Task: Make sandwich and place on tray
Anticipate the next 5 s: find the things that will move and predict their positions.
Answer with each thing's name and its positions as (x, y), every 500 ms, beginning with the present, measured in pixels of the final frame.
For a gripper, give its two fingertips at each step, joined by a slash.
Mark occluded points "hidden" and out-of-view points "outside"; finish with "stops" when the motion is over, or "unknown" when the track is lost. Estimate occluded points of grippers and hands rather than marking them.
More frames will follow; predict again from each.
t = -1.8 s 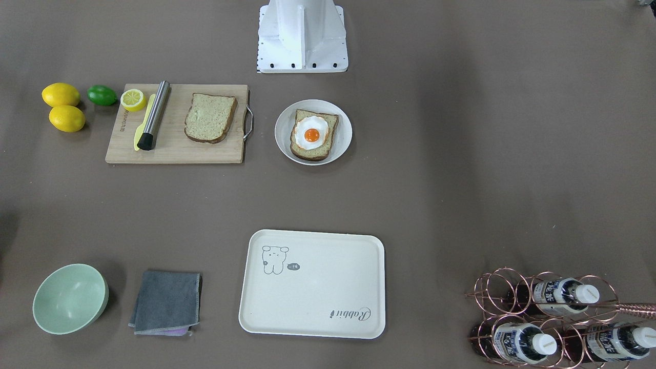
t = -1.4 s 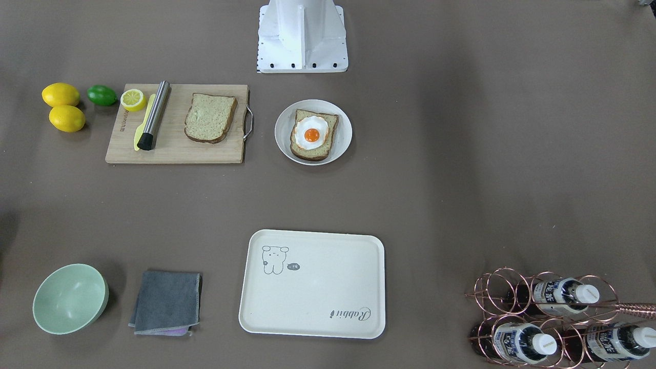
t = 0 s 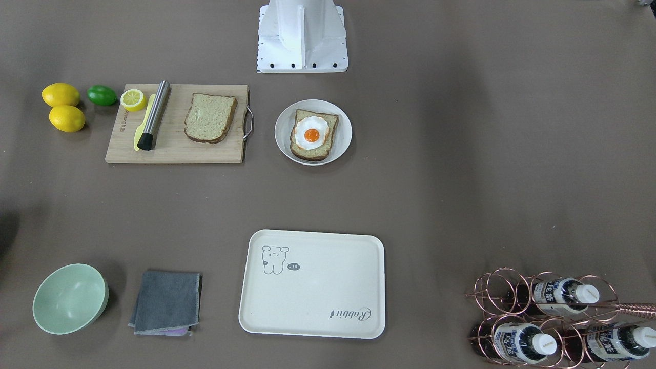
plain bread slice: (210, 118) (210, 118) (210, 118) (210, 118) (210, 118) (210, 118) (219, 118) (234, 118) (250, 119) (290, 118) (306, 120)
robot's right gripper: outside (39, 114)/(5, 130) (113, 120)/(83, 129) (177, 118)/(151, 123) (197, 116)/(172, 121) (199, 118)/(178, 121) (194, 120)/(184, 122) (195, 119)/(193, 120) (227, 117)/(225, 118) (275, 117)/(273, 117) (295, 122)/(293, 123)

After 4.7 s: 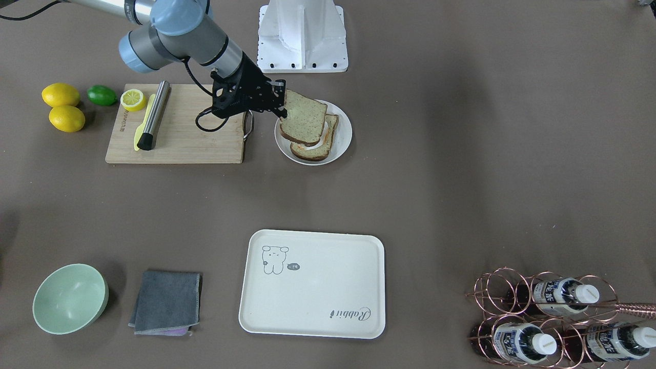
plain bread slice: (303, 118) (306, 121) (310, 123) (313, 126) (313, 126) (313, 126) (313, 126) (313, 126) (313, 126) (311, 135) (307, 149)
round white plate: (314, 132) (314, 132) (314, 132) (314, 132) (314, 132) (314, 132) (314, 132) (314, 132) (314, 132) (312, 141) (309, 155)
bread slice with fried egg: (314, 134) (314, 134) (314, 134) (314, 134) (314, 134) (314, 134) (314, 134) (314, 134) (314, 134) (312, 143) (308, 158)
robot's left gripper: outside outside outside outside/(647, 115) (543, 144)/(511, 142) (433, 136)/(402, 133) (384, 127)/(354, 121) (368, 135)/(342, 130) (359, 136)/(338, 132) (346, 133)/(345, 133) (345, 143)/(344, 143)
robot's right gripper: (285, 117)/(283, 117) (295, 124)/(293, 124) (295, 124)/(293, 125) (300, 123)/(282, 127) (273, 134)/(243, 139) (198, 140)/(167, 146) (161, 131)/(130, 138) (151, 128)/(120, 135) (148, 125)/(117, 133) stops

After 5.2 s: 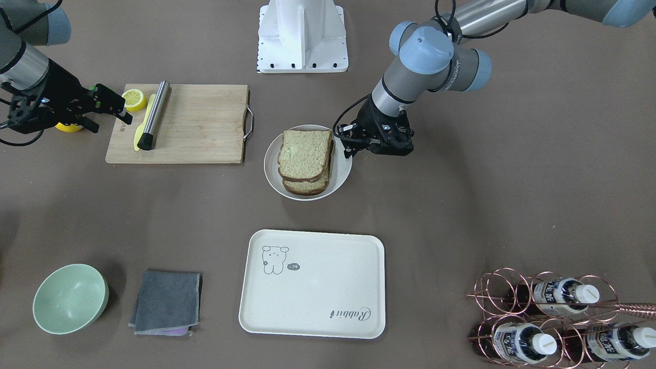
plain bread slice: (305, 156) (307, 196) (310, 236) (312, 277) stops
round white plate: (308, 162) (311, 202) (314, 242) (317, 282) stops
bread slice with fried egg: (306, 166) (309, 206) (312, 245) (315, 285) stops
robot's left gripper: (346, 157)/(345, 157) (353, 210)/(352, 210) (357, 256)/(356, 256) (356, 271)/(355, 271) (357, 272)/(351, 273) (378, 271)/(347, 276) (487, 235)/(443, 230) (655, 194)/(604, 182) outside outside outside
robot's right gripper: (131, 122)/(100, 130) (88, 118)/(55, 127) (81, 117)/(48, 125) (80, 118)/(47, 126) (80, 118)/(48, 127) (74, 120)/(41, 129) (30, 131)/outside outside outside outside outside

